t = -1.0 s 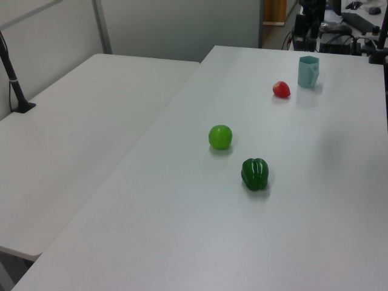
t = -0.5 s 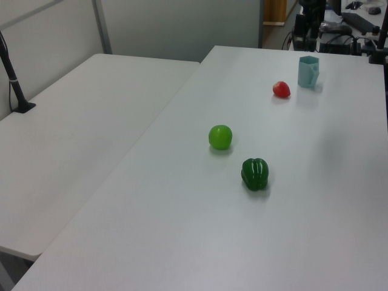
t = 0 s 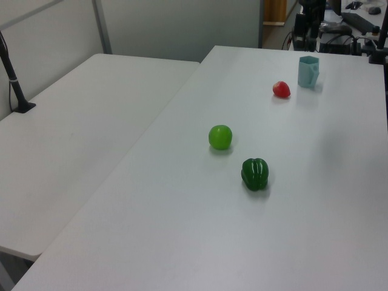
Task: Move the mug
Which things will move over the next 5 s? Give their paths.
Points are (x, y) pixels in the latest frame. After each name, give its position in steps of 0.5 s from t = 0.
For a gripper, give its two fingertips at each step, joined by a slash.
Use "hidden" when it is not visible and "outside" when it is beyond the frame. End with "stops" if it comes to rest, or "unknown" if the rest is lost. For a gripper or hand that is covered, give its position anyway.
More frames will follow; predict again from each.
teal hexagonal mug: (308, 72) (308, 72) (308, 72) (308, 72) (308, 72) (308, 72) (308, 72) (308, 72) (307, 72) (304, 67) (299, 59)
gripper: (313, 38)/(301, 48) (313, 37)/(301, 46) (319, 29)/(304, 37) (315, 50)/(298, 56) (328, 53)/(309, 58) (322, 67)/(303, 72) (321, 72)/(302, 76) (319, 75)/(304, 78) (315, 77)/(307, 78) (313, 74)/(307, 75) (307, 60)/(302, 61)

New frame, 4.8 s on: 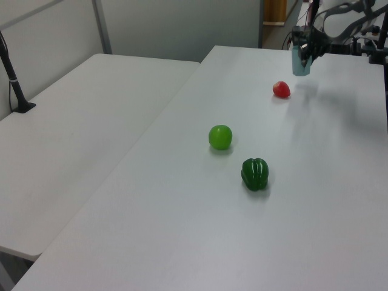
teal hexagonal mug: (302, 60) (294, 59) (292, 80) (292, 96) (297, 106) (298, 112) (299, 113) (302, 114) (307, 116) stops
gripper: (309, 64)/(304, 65) (303, 60)/(298, 62) (303, 83)/(300, 86) (303, 98)/(300, 101) (309, 107)/(306, 110) (310, 113)/(307, 116) (311, 114)/(308, 118) (315, 111)/(306, 122) (321, 112)/(312, 124) (336, 88)/(326, 101) (337, 34)/(325, 45)

